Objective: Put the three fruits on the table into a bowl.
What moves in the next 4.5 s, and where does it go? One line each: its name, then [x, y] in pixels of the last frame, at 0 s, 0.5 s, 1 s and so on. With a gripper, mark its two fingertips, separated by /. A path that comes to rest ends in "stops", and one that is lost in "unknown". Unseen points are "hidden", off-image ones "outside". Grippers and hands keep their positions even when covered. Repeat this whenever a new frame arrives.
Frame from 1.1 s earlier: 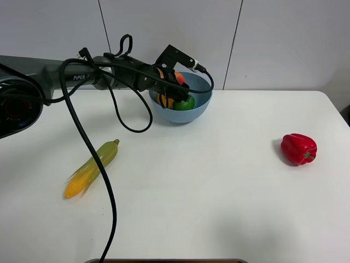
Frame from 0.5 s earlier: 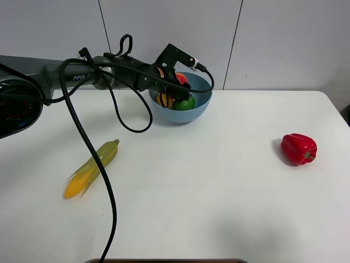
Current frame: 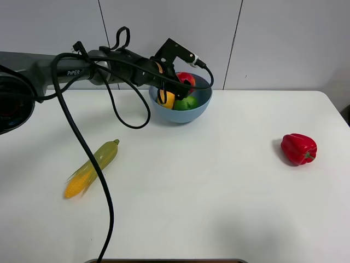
black robot gripper: [183, 99]/[190, 83] [169, 69]/[180, 51] [123, 20]/[135, 13] outside outside outside outside outside outside outside

